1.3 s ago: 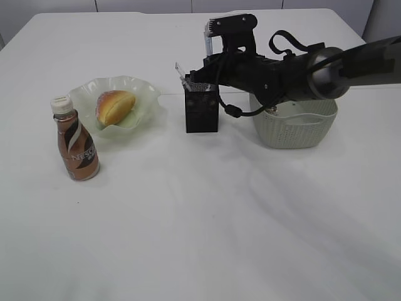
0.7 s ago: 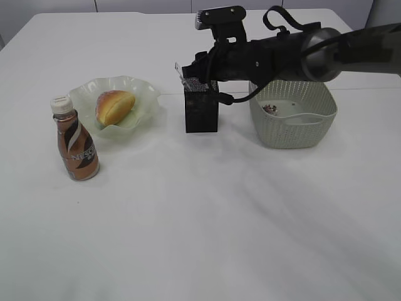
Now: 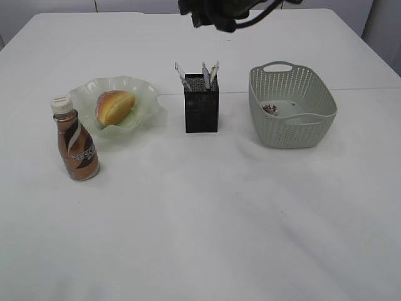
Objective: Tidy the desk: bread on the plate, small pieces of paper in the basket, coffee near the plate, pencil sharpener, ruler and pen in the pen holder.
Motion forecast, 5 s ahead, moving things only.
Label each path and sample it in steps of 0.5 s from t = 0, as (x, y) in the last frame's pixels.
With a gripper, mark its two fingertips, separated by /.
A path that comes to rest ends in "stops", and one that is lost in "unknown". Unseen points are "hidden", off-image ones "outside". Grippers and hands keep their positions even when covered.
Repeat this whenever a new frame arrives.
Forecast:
robot's right gripper: (195, 18)/(215, 15) outside outside outside stops

